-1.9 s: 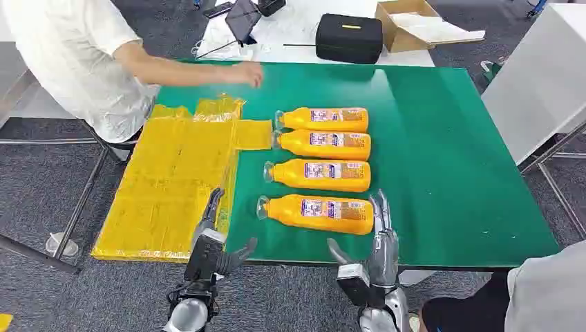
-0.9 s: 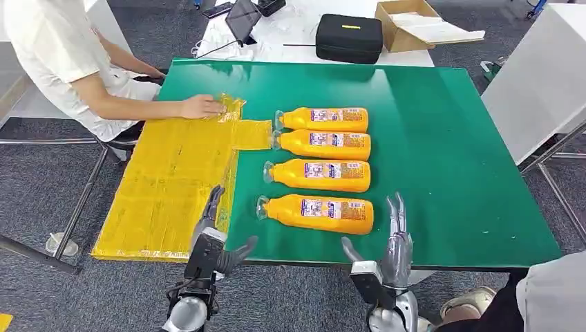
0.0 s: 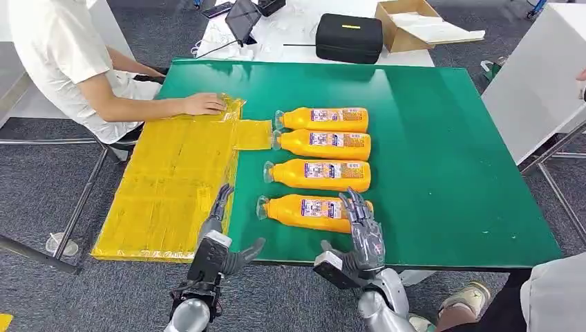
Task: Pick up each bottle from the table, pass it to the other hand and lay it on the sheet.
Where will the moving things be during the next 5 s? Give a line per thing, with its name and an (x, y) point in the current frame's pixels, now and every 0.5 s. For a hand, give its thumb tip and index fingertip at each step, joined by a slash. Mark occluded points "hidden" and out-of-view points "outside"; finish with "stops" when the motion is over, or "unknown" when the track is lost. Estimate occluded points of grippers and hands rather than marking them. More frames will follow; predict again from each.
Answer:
orange detergent bottle: (319, 213) (319, 209) (319, 209) (319, 209) (320, 203) (322, 192) (320, 203) (314, 207) (294, 205) (271, 207) (252, 209)
left robot hand: (263, 240)/(231, 186) (269, 240)/(238, 185) (271, 240)/(241, 184) (273, 241)/(244, 184) (275, 241)/(246, 183) (275, 238)/(243, 181) (267, 241)/(235, 193) (266, 250)/(239, 204) (271, 254)/(247, 205) (270, 247)/(246, 200) (266, 235)/(242, 191)
right robot hand: (323, 243)/(342, 194) (316, 240)/(331, 191) (318, 235)/(334, 188) (321, 231)/(340, 186) (328, 223)/(348, 184) (339, 216)/(352, 186) (338, 236)/(350, 202) (326, 247)/(343, 210) (309, 246)/(324, 208) (292, 248)/(303, 208) (278, 249)/(286, 207)
human hand on the right: (582, 81)/(578, 76) outside outside outside (572, 97)/(571, 77) (579, 86)/(576, 72) outside outside outside outside outside

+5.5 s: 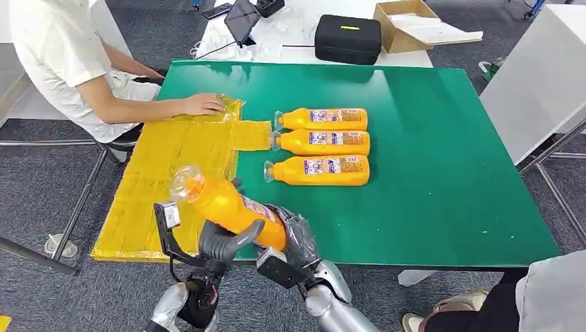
orange detergent bottle: (233, 210) (220, 212) (201, 205) (183, 193) (188, 197) (201, 212) (208, 211) (214, 204) stops
left robot hand: (261, 223)/(237, 182) (240, 218)/(229, 190) (230, 214)/(201, 191) (211, 205)/(172, 184) (206, 215)/(182, 181) (209, 231)/(208, 189) (217, 232)/(218, 187) (224, 226)/(227, 184) (229, 223)/(233, 183) (232, 226)/(233, 183) (249, 238)/(241, 182)
right robot hand: (263, 250)/(269, 205) (251, 267)/(257, 206) (244, 291)/(257, 228) (281, 265)/(304, 209) (294, 250)/(318, 198) (276, 255)/(296, 201) (267, 257)/(287, 202) (263, 255)/(282, 199) (259, 255)/(276, 198) (257, 258)/(273, 199) (276, 251)/(309, 200)
human hand on the left: (219, 96)/(227, 105) (218, 96)/(226, 105) (219, 96)/(227, 105) (219, 96)/(227, 105) (219, 96)/(227, 105) (219, 96)/(227, 106) (220, 98)/(228, 108) (222, 99)/(230, 109) (223, 99)/(231, 109) (220, 101)/(226, 111) (250, 121)/(257, 134)
human hand on the right: outside outside outside (546, 143)/(531, 142) (534, 155)/(518, 155) (525, 167)/(510, 169) (532, 168)/(519, 172) (548, 166)/(534, 172) (571, 142)/(556, 151) outside outside

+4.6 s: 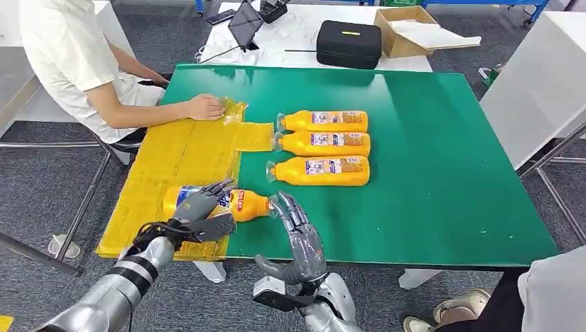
orange detergent bottle: (216, 205) (216, 205) (216, 205) (216, 205) (213, 204) (203, 147) (194, 102) stops
orange detergent bottle: (320, 171) (320, 171) (330, 178) (341, 212) (335, 210) (335, 206) (335, 201) (335, 191) (333, 192) (315, 197) (287, 203)
left robot hand: (233, 227)/(233, 183) (254, 240)/(244, 182) (251, 222)/(215, 166) (254, 223)/(215, 173) (264, 224)/(225, 173) (268, 223)/(231, 174) (272, 222)/(237, 174) (279, 219)/(244, 170) (274, 219)/(238, 173) (251, 226)/(213, 193) (254, 235)/(224, 197)
right robot hand: (257, 259)/(273, 199) (280, 249)/(319, 201) (290, 240)/(333, 191) (323, 241)/(334, 193) (347, 230)/(357, 181) (345, 227)/(358, 178) (344, 221)/(357, 176) (343, 208)/(356, 176) (345, 212)/(356, 179) (334, 230)/(343, 192) (311, 236)/(317, 196)
human hand on the left: (220, 101)/(224, 111) (257, 127)/(266, 140) (293, 174)/(287, 190) (301, 204)/(293, 220) (253, 182)/(246, 210) (233, 136)/(224, 155) (206, 105)/(199, 116) (159, 127)/(168, 137) (157, 128)/(167, 136) stops

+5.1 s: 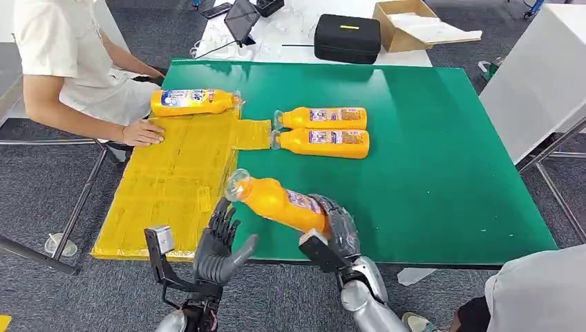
orange detergent bottle: (281, 205) (244, 214) (234, 214) (230, 216) (203, 214) (173, 205) (177, 203) (185, 203) stops
orange detergent bottle: (323, 143) (323, 143) (323, 143) (323, 143) (323, 143) (323, 143) (323, 143) (324, 151) (326, 169) (328, 188) (327, 202)
left robot hand: (255, 237)/(226, 198) (256, 224)/(223, 183) (257, 218)/(221, 182) (253, 217)/(216, 189) (227, 218)/(191, 191) (198, 216)/(177, 182) (202, 216)/(195, 173) (215, 218)/(206, 169) (229, 213)/(213, 163) (243, 208)/(220, 156) (263, 212)/(236, 157)
right robot hand: (307, 238)/(311, 196) (273, 242)/(275, 201) (260, 247)/(262, 207) (263, 260)/(269, 211) (297, 259)/(318, 205) (335, 234)/(385, 192) (329, 230)/(384, 188) (316, 237)/(366, 192) (322, 240)/(370, 197) (327, 244)/(375, 201) (337, 242)/(375, 199)
human hand on the left: (154, 125)/(165, 133) (154, 124)/(165, 132) (154, 124)/(165, 132) (154, 124)/(165, 132) (153, 124)/(164, 132) (154, 124)/(165, 132) (156, 125)/(167, 132) (176, 135)/(183, 143) (222, 157)/(220, 168) (267, 180)/(257, 192) (280, 190)/(267, 207)
human hand on the right: outside outside outside outside (538, 150)/(522, 156) (487, 101)/(470, 105) (476, 116)/(462, 122) (472, 128)/(459, 136) outside outside outside

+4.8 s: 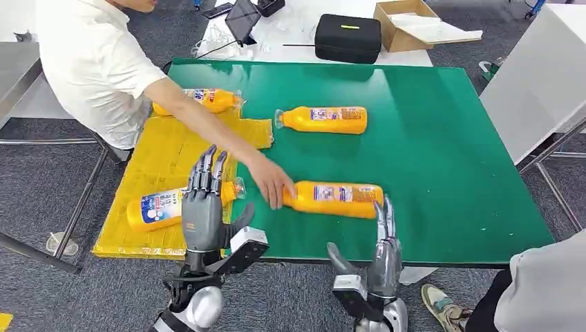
orange detergent bottle: (183, 204) (183, 204) (184, 183) (185, 130) stops
orange detergent bottle: (330, 199) (323, 206) (319, 211) (318, 211) (318, 209) (319, 206) (314, 203) (304, 198) (291, 195) (263, 199) (241, 202)
left robot hand: (251, 205)/(224, 152) (282, 222)/(254, 164) (303, 232)/(273, 170) (306, 230)/(277, 168) (303, 228)/(270, 169) (300, 225)/(264, 170) (292, 229)/(258, 179) (280, 238)/(253, 193) (270, 242)/(247, 201) (266, 224)/(238, 181) (263, 209)/(234, 168)
right robot hand: (331, 246)/(377, 204) (347, 237)/(370, 191) (352, 232)/(362, 184) (339, 235)/(352, 185) (340, 234)/(351, 189) (342, 232)/(350, 192) (336, 232)/(346, 193) (327, 232)/(341, 192) (314, 233)/(331, 191) (289, 238)/(304, 195) (270, 243)/(283, 197)
human hand on the left: (295, 194)/(279, 207) (258, 185)/(249, 207) (226, 165)/(219, 186) (203, 125)/(191, 137) (195, 109)/(192, 116) (186, 94)/(192, 95) (183, 88)/(192, 87) stops
human hand on the right: outside outside outside (574, 78)/(561, 62) (576, 70)/(567, 52) (579, 61)/(573, 42) outside outside outside outside outside

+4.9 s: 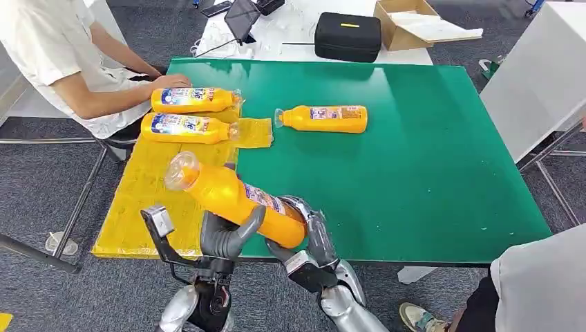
orange detergent bottle: (240, 202) (246, 204) (239, 205) (152, 185) (189, 197) (219, 207) (223, 206) (222, 206) (221, 207) (220, 207) (212, 207)
orange detergent bottle: (323, 120) (323, 120) (323, 120) (323, 120) (323, 120) (323, 120) (323, 120) (325, 126) (332, 154) (340, 182) (337, 202)
left robot hand: (262, 209)/(231, 165) (267, 211)/(248, 181) (261, 213)/(238, 183) (188, 193)/(137, 177) (208, 211)/(190, 181) (227, 225)/(233, 182) (237, 223)/(241, 177) (245, 225)/(243, 175) (256, 220)/(238, 169) (268, 214)/(232, 163) (275, 217)/(232, 171)
right robot hand: (269, 242)/(283, 197) (271, 249)/(285, 197) (270, 268)/(290, 205) (330, 258)/(369, 193) (348, 249)/(382, 183) (362, 241)/(390, 175) (355, 238)/(380, 173) (353, 238)/(378, 175) (358, 233)/(384, 181) (363, 229)/(389, 186) (338, 232)/(366, 186)
human hand on the left: (182, 85)/(191, 84) (182, 85)/(191, 84) (182, 85)/(191, 84) (182, 85)/(191, 84) (182, 86)/(191, 85) (182, 86)/(191, 85) (181, 80)/(190, 80) (190, 56)/(195, 63) (234, 109)/(232, 119) (278, 162)/(268, 176) (296, 188)/(290, 207)
human hand on the right: outside outside (583, 160)/(572, 165) (537, 107)/(517, 109) (511, 117)/(494, 123) (496, 121)/(481, 131) (528, 101)/(514, 112) (583, 63)/(575, 64) outside outside outside

